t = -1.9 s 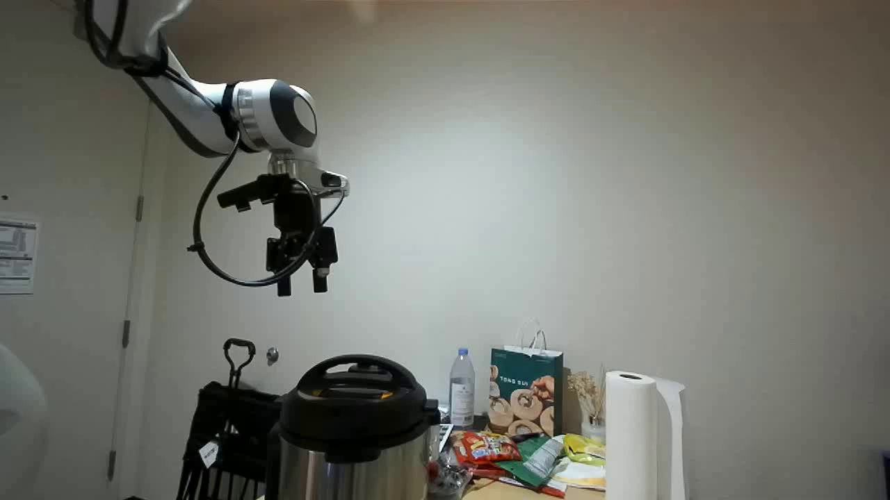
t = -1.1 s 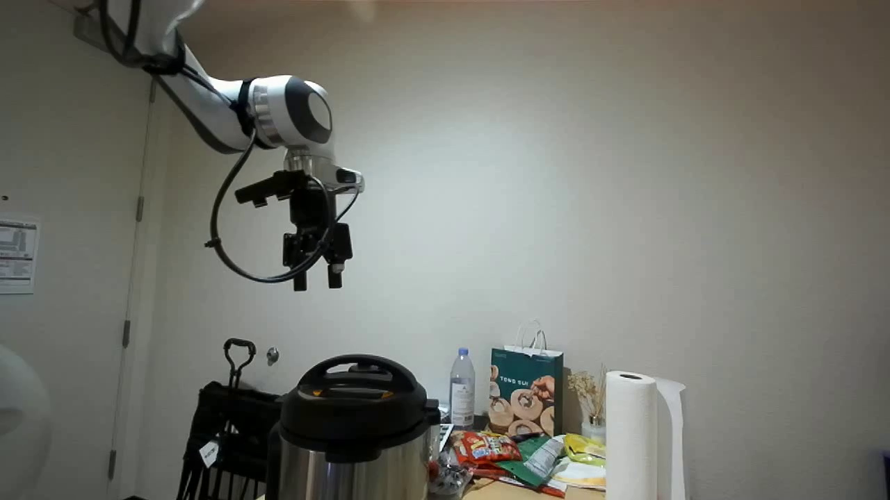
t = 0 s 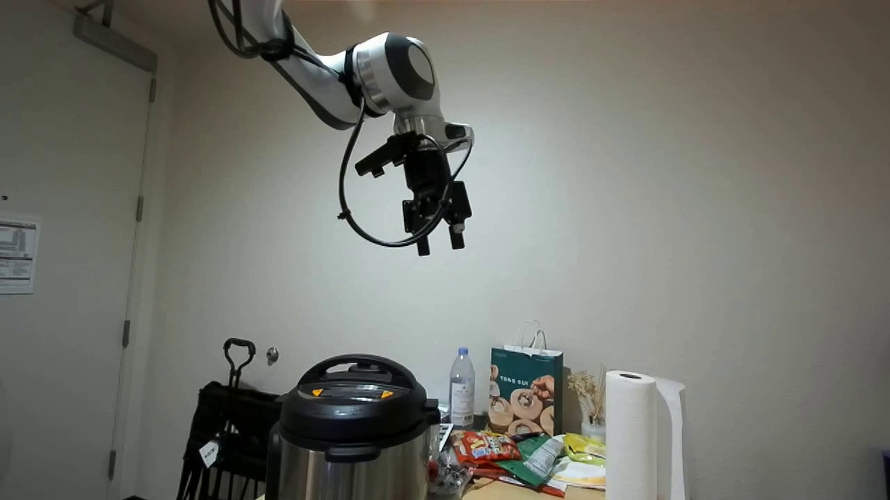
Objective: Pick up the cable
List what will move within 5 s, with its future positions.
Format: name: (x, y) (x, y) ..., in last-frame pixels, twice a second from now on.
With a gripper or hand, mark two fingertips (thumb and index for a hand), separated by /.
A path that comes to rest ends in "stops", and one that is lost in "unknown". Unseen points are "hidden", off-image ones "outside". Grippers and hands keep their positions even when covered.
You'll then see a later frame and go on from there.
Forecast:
gripper: (458, 250)/(427, 256) (530, 267)/(496, 276) (535, 278)/(498, 287) (603, 350)/(551, 357) (613, 356)/(561, 363) (651, 416)/(592, 420) (710, 473)/(642, 476) (712, 490)/(645, 493) outside outside outside

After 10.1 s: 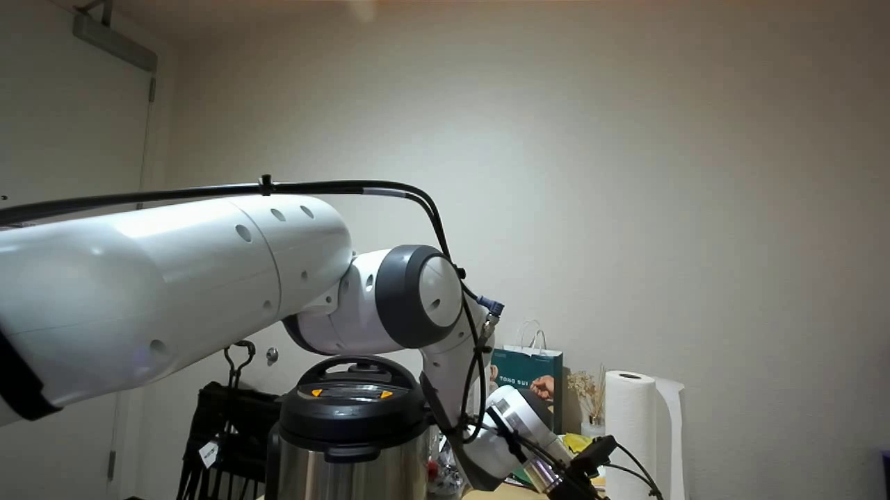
gripper: outside outside outside outside outside outside outside outside outside outside (638, 460)/(619, 487)

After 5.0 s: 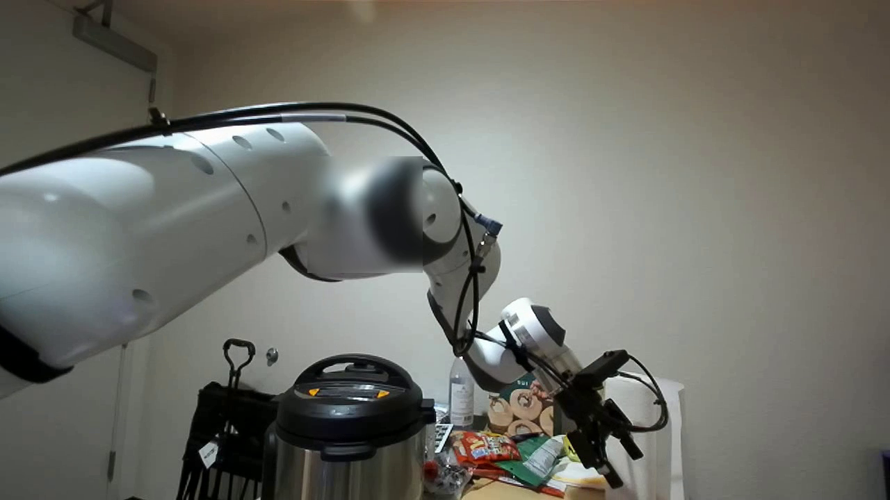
gripper: (638, 460)/(619, 487) (625, 473)/outside (595, 444)/(585, 477) (592, 439)/(581, 472) (548, 368)/(540, 400) (542, 362)/(533, 393) (526, 345)/(515, 376) (528, 343)/(515, 374) (531, 352)/(514, 384) stops

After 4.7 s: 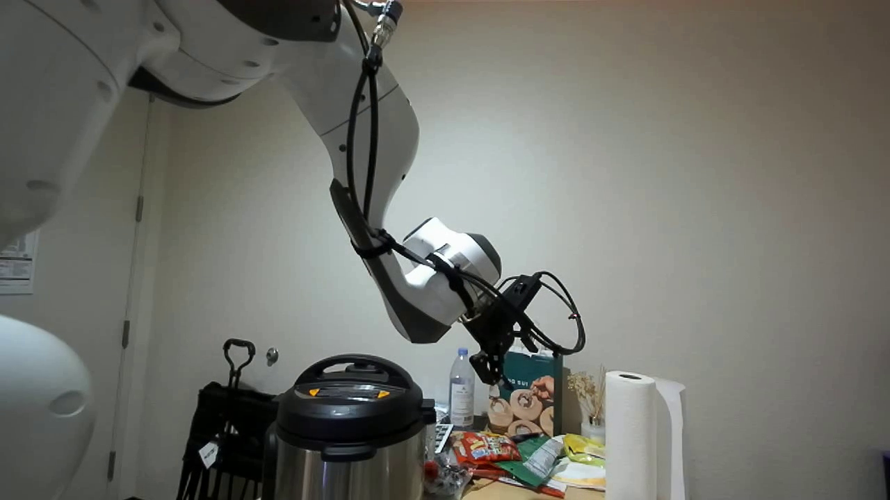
gripper: (532, 354)/(510, 389) (533, 362)/(507, 397) (563, 354)/(527, 394) (562, 354)/(526, 394) (574, 368)/(532, 409) (585, 376)/(539, 417) (592, 395)/(542, 435) (642, 495)/outside (639, 498)/outside (668, 495)/outside outside

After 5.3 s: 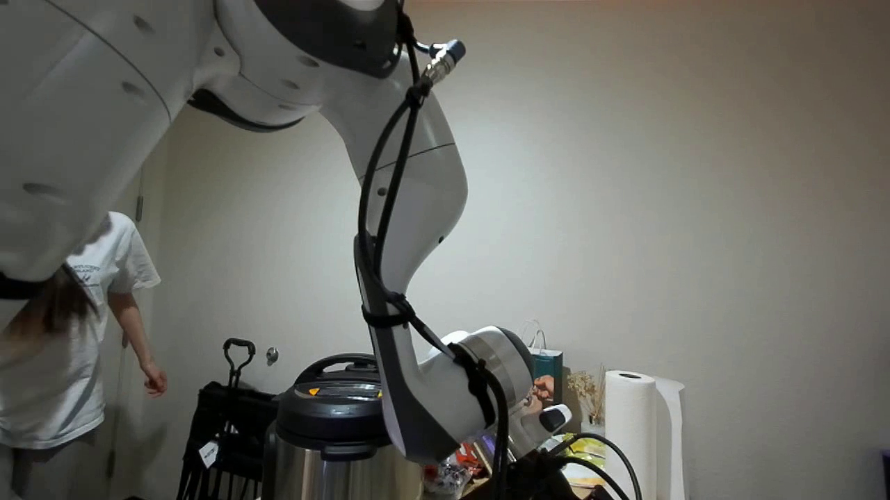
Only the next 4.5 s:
human hand: (146, 386)/(153, 396) (129, 404)/(132, 412) outside outside (111, 385)/(114, 396) outside outside outside outside outside

